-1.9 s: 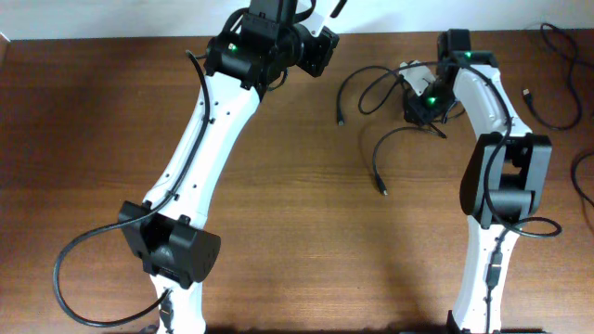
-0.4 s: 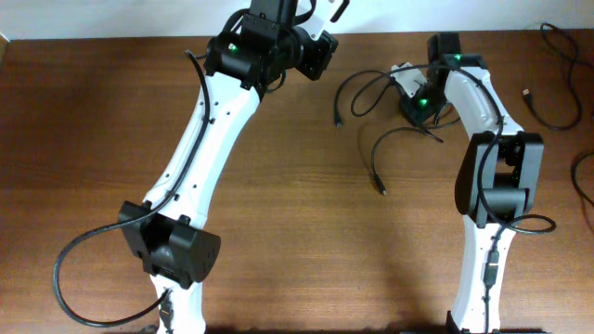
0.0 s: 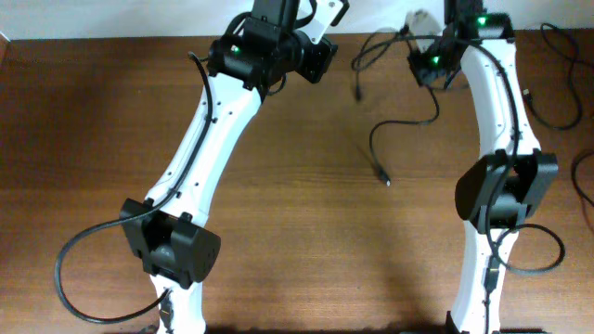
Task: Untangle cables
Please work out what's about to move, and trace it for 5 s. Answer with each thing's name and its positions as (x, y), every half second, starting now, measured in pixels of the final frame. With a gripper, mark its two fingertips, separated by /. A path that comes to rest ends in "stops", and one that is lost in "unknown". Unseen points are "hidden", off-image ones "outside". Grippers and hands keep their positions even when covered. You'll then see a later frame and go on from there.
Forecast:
black cable with two plugs: (401, 89) (404, 62) (427, 63) (441, 62) (448, 63) (453, 65) (457, 67) (456, 68) (456, 67) (461, 67) (456, 67)
robot's left gripper: (329, 48)/(329, 48) (350, 50)/(350, 50) (438, 49)/(438, 49) (424, 33)/(424, 33) (454, 51)/(455, 52) (460, 33)/(461, 37) (460, 33)/(461, 40) (467, 38)/(469, 46) (460, 36)/(464, 43) (449, 24)/(455, 35) (457, 29)/(463, 39)
robot's right gripper: (413, 66)/(413, 66) (412, 15)/(412, 15) outside outside outside outside outside outside outside stops

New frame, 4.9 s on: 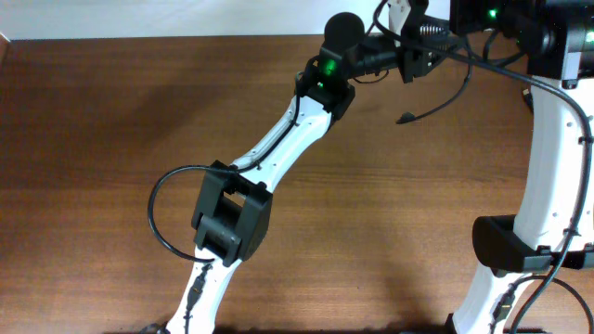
black cable with two plugs: (457, 67) (450, 66) (407, 54) (375, 56) (376, 54) (380, 45) (356, 45) (345, 37) (334, 33) (231, 41) (297, 60)
robot's left gripper: (456, 27)/(464, 41) (460, 34)/(460, 34) (380, 34)/(380, 34) (299, 36)/(299, 36) (348, 11)/(348, 11) outside outside outside outside outside outside
robot's right gripper: outside outside outside outside outside (430, 30)/(430, 30) (380, 57)/(380, 57) (352, 76)/(352, 76) (342, 100)/(342, 100) (351, 102)/(351, 102) (390, 39)/(390, 39)

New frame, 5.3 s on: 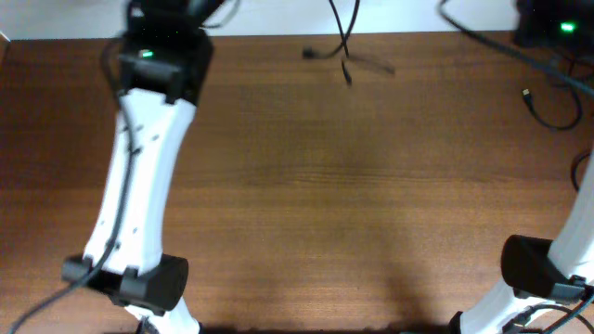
black cable with two plugs: (345, 39) (282, 67) (283, 46) (286, 52) (284, 57) (299, 29) (361, 35) (404, 63) (419, 82) (431, 96) (428, 94)
robot's left gripper: outside outside outside outside outside outside outside (413, 6)/(413, 6) (440, 28)/(441, 29) (368, 1)/(405, 25) outside/(373, 10)
robot's right gripper: (518, 3)/(519, 2) (426, 21)/(427, 20) (369, 102)/(379, 81) (339, 117)/(350, 72) (311, 106)/(311, 106) (451, 10)/(451, 10) outside (532, 9)/(532, 9) (533, 12)/(533, 12) (528, 15)/(529, 15) outside

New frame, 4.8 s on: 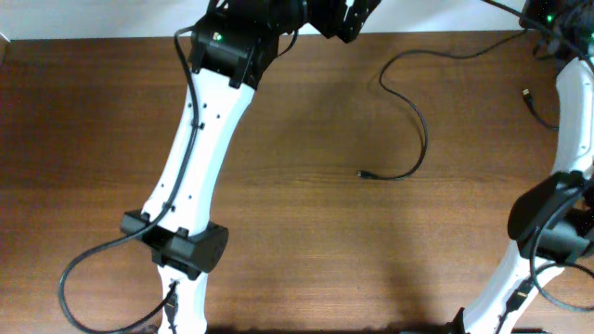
black cable with two plugs: (431, 93) (423, 96) (429, 95) (429, 95) (429, 95) (429, 95) (433, 90) (444, 77) (454, 65) (459, 60) (457, 67)
robot's left gripper: outside outside/(368, 11) outside/(366, 18) outside/(363, 27) outside/(354, 28) (307, 6)/(350, 39) (306, 11)/(348, 43) stops
robot's right gripper: outside (495, 82)/(496, 82) (457, 77)/(492, 91) (400, 86)/(443, 84) (418, 101)/(447, 131) (399, 158)/(409, 192) (404, 177)/(406, 188) (406, 157)/(406, 157) (470, 105)/(470, 105) (549, 66)/(549, 66) (503, 80)/(503, 80)

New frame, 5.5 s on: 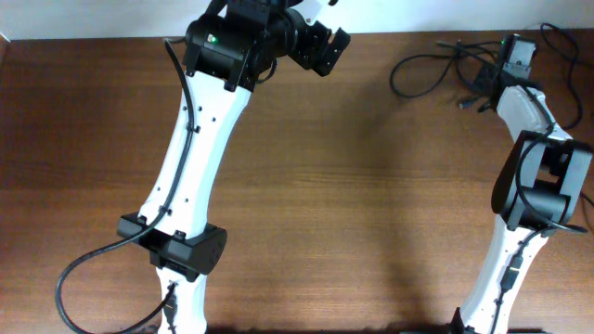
robot's left gripper: (303, 11)/(346, 43) (303, 11)/(346, 43) (302, 13)/(345, 45) (293, 20)/(336, 51) (290, 25)/(333, 55) (288, 26)/(331, 57) (285, 39)/(328, 69) (306, 5)/(357, 47) (184, 125)/(246, 154) (179, 187)/(234, 205) (168, 201)/(218, 208)
robot's right gripper: (492, 78)/(500, 81) outside outside outside (423, 203)/(465, 196) (428, 210)/(469, 213) stops

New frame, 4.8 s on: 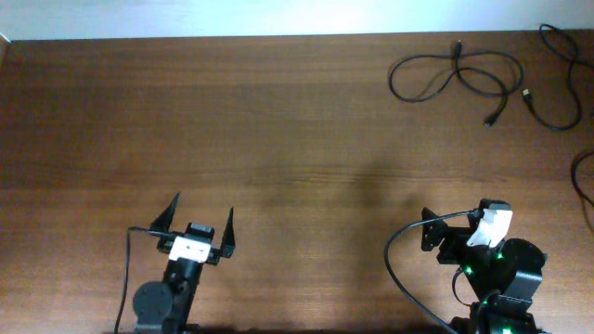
robot's left gripper: (179, 195)/(229, 208) (164, 202)/(214, 207) (149, 208)/(199, 202) (143, 211)/(192, 201) stops
robot's right gripper: (426, 211)/(468, 213) (426, 211)/(468, 213) (426, 211)/(468, 213) (426, 211)/(468, 213) (426, 211)/(468, 213) (415, 207)/(468, 190) (424, 198)/(478, 188) (431, 203)/(483, 198) (440, 199)/(492, 201) stops

